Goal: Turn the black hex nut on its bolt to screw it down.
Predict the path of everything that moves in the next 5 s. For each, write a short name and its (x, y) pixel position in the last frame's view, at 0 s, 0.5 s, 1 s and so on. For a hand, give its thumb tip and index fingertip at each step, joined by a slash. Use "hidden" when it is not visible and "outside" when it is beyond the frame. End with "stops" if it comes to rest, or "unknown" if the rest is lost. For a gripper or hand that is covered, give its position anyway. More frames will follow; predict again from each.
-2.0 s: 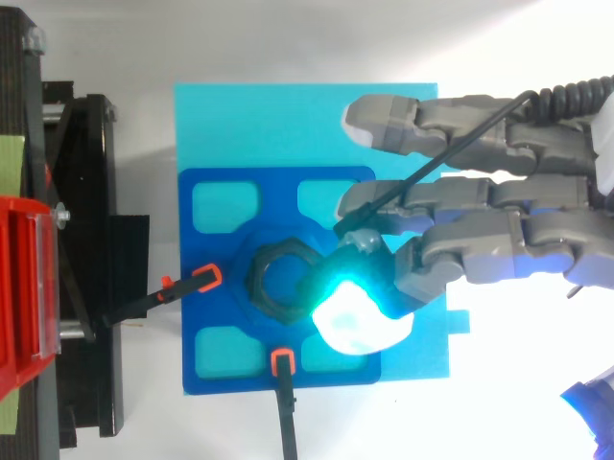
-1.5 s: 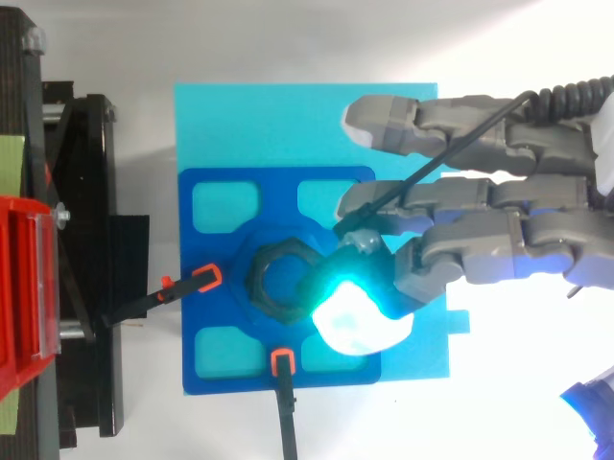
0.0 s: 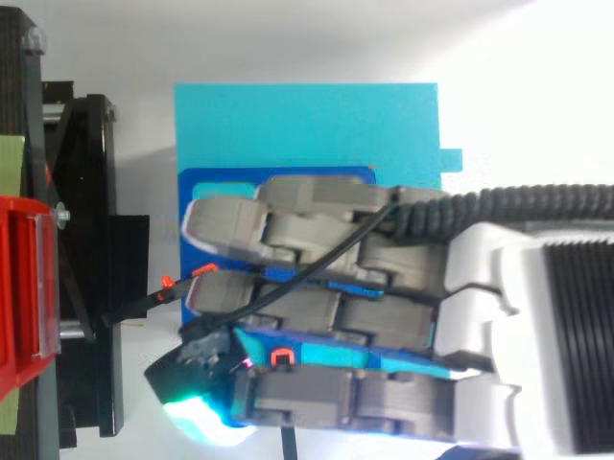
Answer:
five-fingered robot hand: (408, 458)/(187, 414) (302, 458)/(123, 441) (290, 458)/(142, 432) (280, 458)/(161, 413) (273, 456)/(180, 381) (276, 449)/(199, 366) (283, 433)/(214, 349) (289, 412)/(226, 323) (294, 364)/(228, 278) (309, 291)/(240, 211) (293, 356)/(180, 263)

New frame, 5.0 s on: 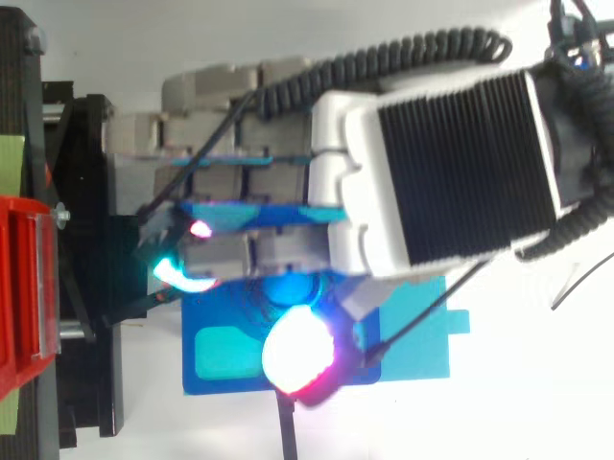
five-fingered robot hand: (293, 356)/(180, 263) (296, 446)/(180, 368) (297, 423)/(198, 342) (299, 400)/(215, 316) (302, 376)/(227, 288) (309, 347)/(221, 252) (317, 318)/(215, 217) (316, 357)/(216, 261) (315, 396)/(218, 305) (315, 427)/(235, 337) (317, 409)/(247, 326)

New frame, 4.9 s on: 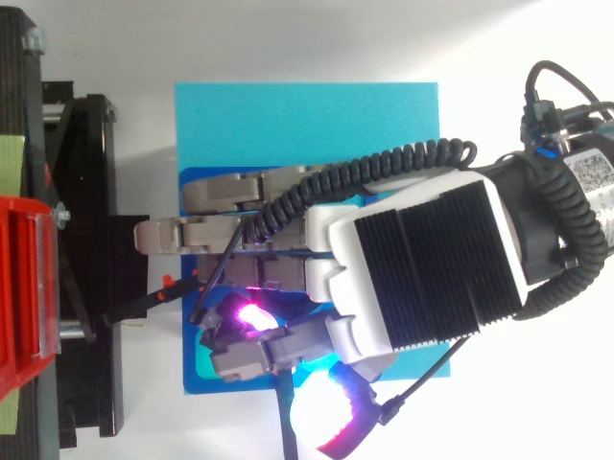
black hex nut: (287, 279) (288, 272) (289, 262) (288, 268) (286, 276) stops
blue bolt plate clamped to teal board: (281, 279) (282, 273) (283, 263) (282, 269) (281, 277) stops
five-fingered robot hand: (317, 416)/(248, 330) (317, 380)/(243, 310) (320, 354)/(242, 287) (317, 366)/(241, 292) (311, 365)/(240, 276) (315, 342)/(232, 251) (319, 371)/(206, 277) (310, 402)/(190, 314) (303, 408)/(200, 326) (302, 402)/(223, 317) (301, 377)/(223, 294)

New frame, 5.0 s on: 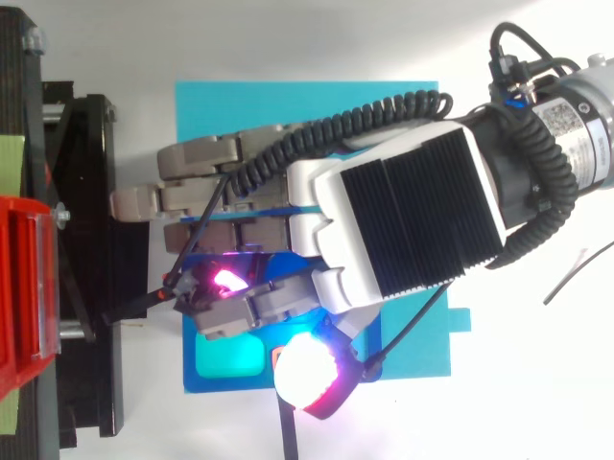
five-fingered robot hand: (301, 377)/(223, 294) (308, 340)/(228, 255) (306, 362)/(203, 275) (305, 419)/(175, 344) (308, 447)/(182, 373) (310, 438)/(215, 355) (315, 399)/(226, 315) (320, 354)/(231, 272) (327, 314)/(236, 233) (331, 331)/(223, 250) (324, 402)/(194, 323)

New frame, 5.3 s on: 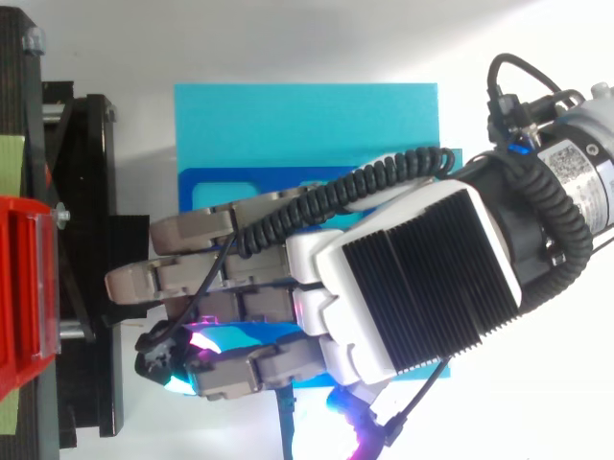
five-fingered robot hand: (320, 441)/(192, 367) (320, 419)/(205, 344) (320, 398)/(217, 321) (320, 377)/(230, 298) (331, 316)/(243, 234) (339, 327)/(237, 247) (331, 403)/(209, 326) (323, 441)/(202, 373) (325, 442)/(212, 371) (327, 417)/(229, 343) (325, 392)/(236, 317)

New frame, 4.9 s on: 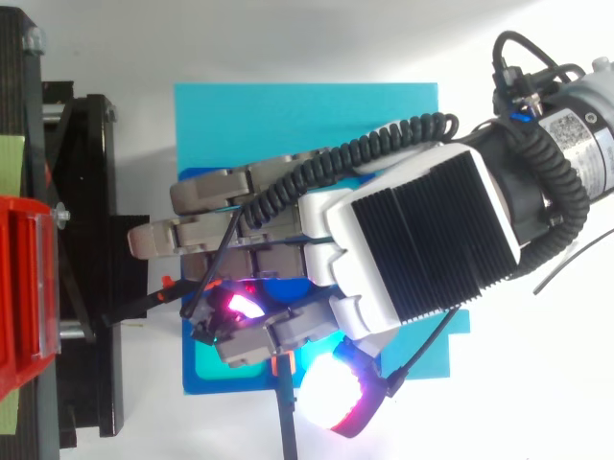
five-fingered robot hand: (326, 397)/(237, 322) (321, 372)/(232, 296) (320, 343)/(231, 269) (329, 309)/(240, 235) (337, 312)/(224, 238) (331, 388)/(202, 314) (328, 410)/(213, 338) (326, 387)/(221, 319) (325, 365)/(228, 300) (324, 350)/(230, 283) (324, 341)/(231, 274)

